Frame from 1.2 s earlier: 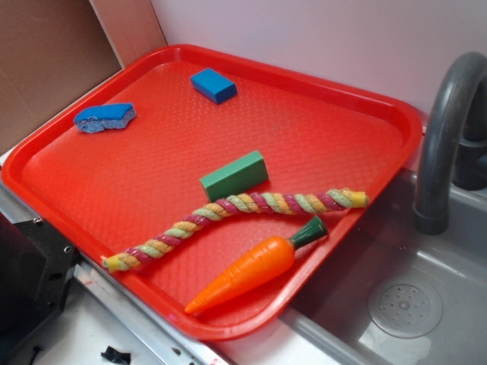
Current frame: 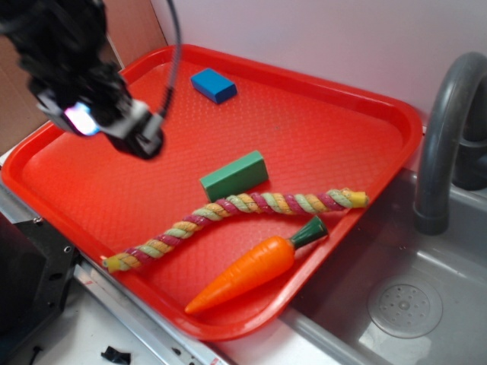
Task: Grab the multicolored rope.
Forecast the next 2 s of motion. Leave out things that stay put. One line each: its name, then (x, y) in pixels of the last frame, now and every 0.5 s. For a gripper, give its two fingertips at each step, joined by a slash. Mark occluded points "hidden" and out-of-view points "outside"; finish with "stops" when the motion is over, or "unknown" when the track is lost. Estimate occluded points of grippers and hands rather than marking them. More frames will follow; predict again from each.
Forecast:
multicolored twisted rope: (232, 208) (232, 208) (234, 208) (228, 197) (179, 93)
robot's right gripper: (97, 126)/(147, 140) (166, 207)/(214, 232) (184, 219)/(223, 245) (182, 223)/(203, 235) (162, 106)/(180, 112)

